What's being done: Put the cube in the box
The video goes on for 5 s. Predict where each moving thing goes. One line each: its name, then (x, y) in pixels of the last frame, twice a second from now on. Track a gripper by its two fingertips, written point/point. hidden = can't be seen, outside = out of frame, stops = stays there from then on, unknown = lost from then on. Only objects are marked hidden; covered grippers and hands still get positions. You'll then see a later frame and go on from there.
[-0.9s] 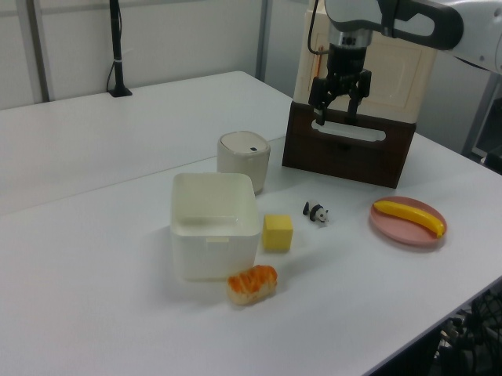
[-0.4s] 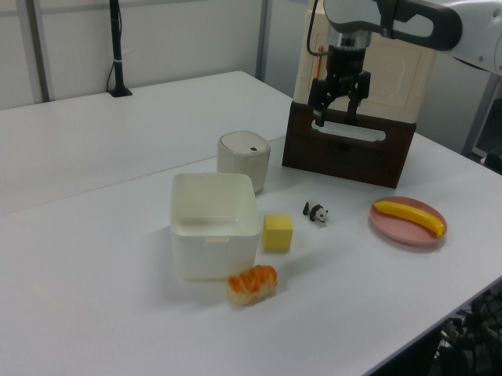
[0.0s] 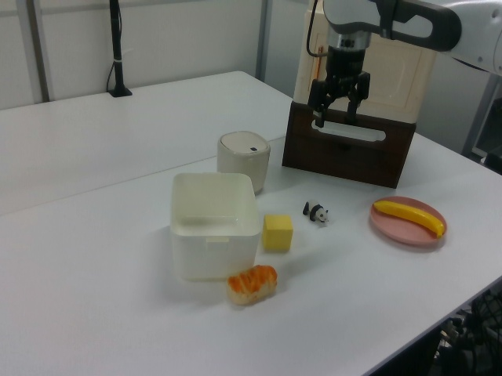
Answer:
yellow cube: (278, 233) (278, 233) (278, 233) (278, 233) (278, 233) (278, 233) (278, 233) (278, 233) (278, 231) (282, 200) (273, 161)
gripper: (350, 119)/(321, 126) (352, 119)/(323, 126) (349, 121)/(319, 126) (344, 126)/(314, 131) (342, 136)/(317, 144) (320, 158)/(315, 172) (292, 176)/(295, 194) (281, 208)/(287, 227) (283, 221)/(288, 236) (292, 200)/(295, 211) (285, 150)/(286, 161)

